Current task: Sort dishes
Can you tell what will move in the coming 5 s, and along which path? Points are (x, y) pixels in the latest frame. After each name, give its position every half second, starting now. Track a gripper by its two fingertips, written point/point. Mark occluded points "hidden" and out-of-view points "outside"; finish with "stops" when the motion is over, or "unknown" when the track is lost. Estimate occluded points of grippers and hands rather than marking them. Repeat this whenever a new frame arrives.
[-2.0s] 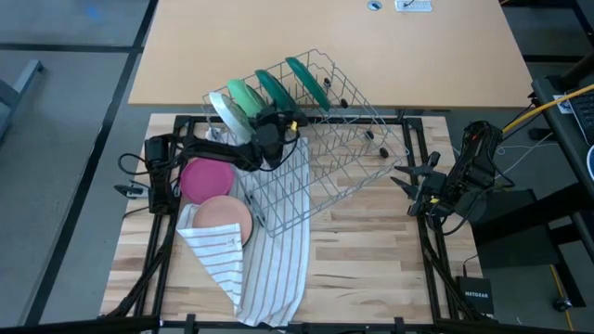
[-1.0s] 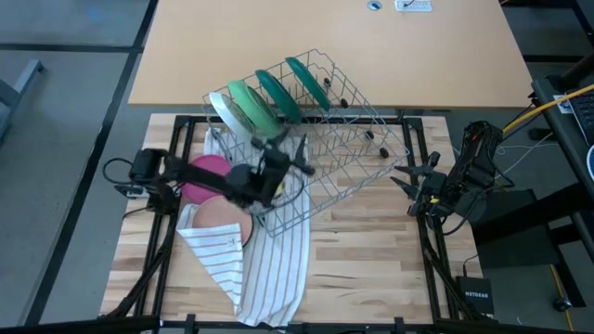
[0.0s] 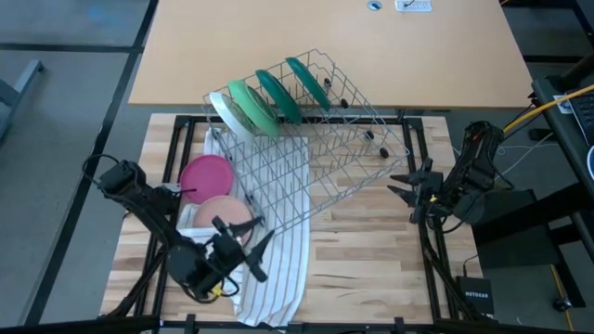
light pink plate: (222, 223) (222, 223) (222, 223) (222, 223) (222, 223) (222, 223) (222, 223) (216, 227) (216, 231) (221, 235) (227, 239)
robot's left gripper: (262, 216)/(273, 228) (290, 254)/(293, 264) (255, 233)/(259, 242) (232, 205)/(238, 212) (220, 194)/(226, 201) (208, 195)/(216, 205) (202, 195)/(210, 206) (201, 201)/(208, 212) (202, 207)/(204, 210) (203, 208)/(203, 209) (213, 210)/(213, 210)
robot's right gripper: (388, 187)/(390, 178) (386, 189)/(389, 180) (385, 193)/(387, 184) (381, 199)/(384, 190) (377, 216)/(378, 206) stops

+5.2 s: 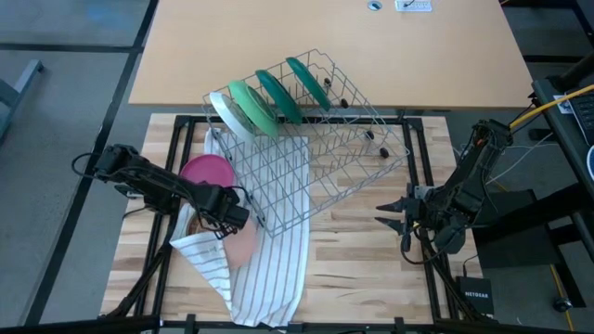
light pink plate: (229, 240) (238, 254) (244, 261) (246, 265) (247, 271) (247, 276) (247, 282) (251, 286) (253, 288) (260, 290) (280, 294)
robot's left gripper: (214, 211)/(214, 211) (223, 225)/(223, 225) (228, 234)/(229, 234) (231, 236)/(231, 236) (232, 240)/(232, 240) (229, 247)/(229, 247) (234, 251)/(234, 251) (243, 254)/(244, 254) (247, 254)/(247, 254) (251, 261)/(251, 261) (245, 262)/(245, 262)
robot's right gripper: (376, 218)/(377, 209) (370, 229)/(371, 219) (350, 245)/(352, 236) (321, 255)/(324, 251) (288, 270)/(293, 266) (273, 276)/(279, 273) (277, 274)/(283, 272) (275, 270)/(281, 268) (278, 268)/(279, 268) (278, 270)/(279, 270) (296, 272)/(296, 271)

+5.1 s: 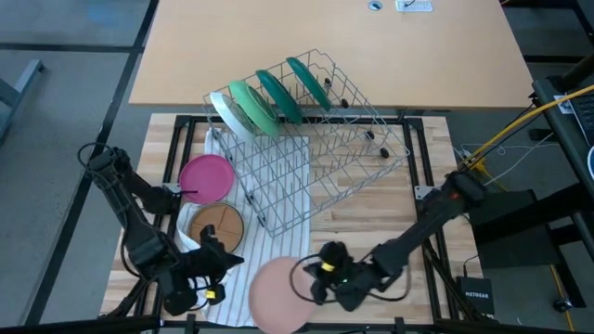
light pink plate: (284, 295) (315, 225) (333, 176) (327, 171) (317, 178) (311, 181) (307, 180) (303, 177) (318, 158) (342, 141) (351, 133)
robot's left gripper: (244, 261)/(244, 261) (251, 246)/(251, 246) (274, 223)/(274, 224) (296, 198)/(297, 209) (301, 201)/(300, 211) (296, 196)/(294, 205) (295, 202)/(294, 203) (289, 203)/(289, 204) (315, 174)/(315, 174) (337, 141)/(337, 141) (344, 126)/(344, 126)
robot's right gripper: (302, 268)/(303, 268) (343, 207)/(344, 206) (365, 156)/(366, 155) (354, 159)/(355, 159) (344, 159)/(345, 159) (334, 167)/(335, 167) (329, 164)/(331, 163) (338, 148)/(340, 145) (380, 108)/(383, 104) (408, 97)/(412, 93) (407, 103)/(411, 99)

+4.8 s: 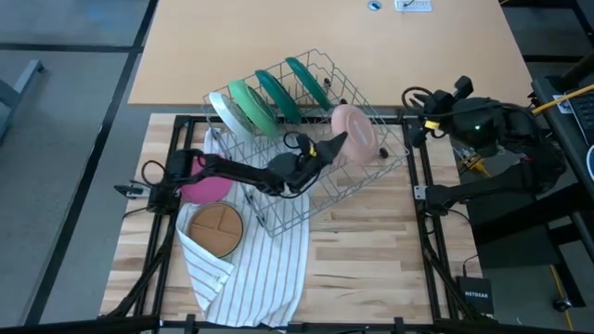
light pink plate: (355, 135) (345, 132) (343, 130) (347, 131) (350, 136) (352, 138) stops
robot's left gripper: (346, 132)/(346, 132) (340, 128)/(340, 128) (339, 125)/(339, 125) (348, 124)/(348, 124) (346, 131)/(347, 131) (352, 137)/(355, 136) (354, 142)/(361, 142) (361, 161)/(369, 165) (345, 184)/(350, 195) (260, 199)/(267, 209) (223, 204)/(230, 213)
robot's right gripper: (411, 99)/(414, 95) (403, 107)/(406, 103) (403, 103)/(406, 99) (403, 102)/(406, 98) (403, 103)/(407, 99) (403, 103)/(407, 99) (403, 105)/(406, 101) (405, 117)/(408, 113) (403, 135)/(405, 131) (385, 154)/(388, 151) (380, 157)/(383, 154)

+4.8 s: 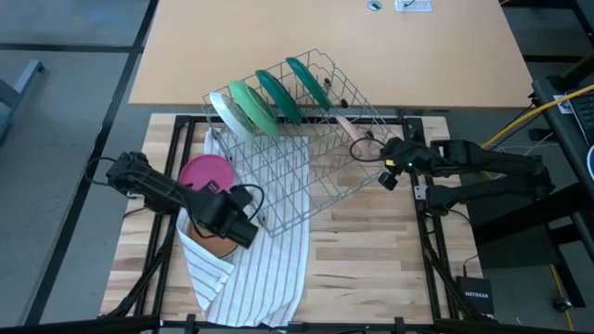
magenta plate: (206, 179) (206, 179) (206, 179) (206, 179) (207, 179) (208, 179) (208, 180) (211, 183) (215, 193) (215, 198) (215, 149)
brown divided plate: (215, 229) (215, 229) (215, 229) (215, 229) (215, 230) (215, 232) (215, 232) (215, 232) (215, 232) (220, 241) (220, 241)
robot's left gripper: (233, 201)/(241, 210) (209, 193)/(216, 202) (218, 192)/(225, 199) (223, 189)/(229, 195) (226, 190)/(232, 195) (227, 192)/(230, 195) (230, 193)/(230, 193) (228, 196)/(228, 196) (222, 208)/(222, 208) (214, 200)/(214, 200) (199, 167)/(199, 167)

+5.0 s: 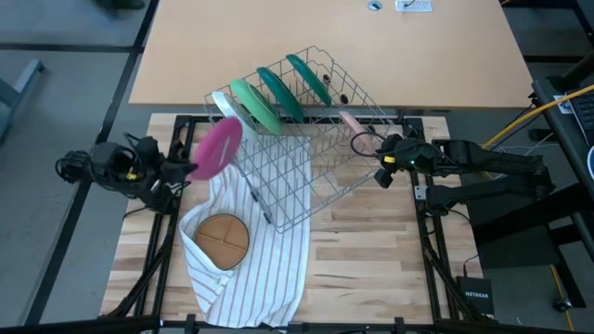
magenta plate: (215, 149) (255, 138) (312, 153) (323, 150) (331, 148) (330, 148) (332, 152) (334, 157) (335, 160) (332, 156) (330, 151)
robot's left gripper: (199, 167)/(199, 167) (242, 153)/(242, 153) (300, 161)/(300, 161) (326, 147)/(326, 147) (331, 144)/(331, 144) (329, 142)/(329, 142) (332, 147)/(332, 147) (339, 152)/(341, 151) (334, 146)/(336, 144) (329, 134)/(330, 131) (324, 131)/(325, 127)

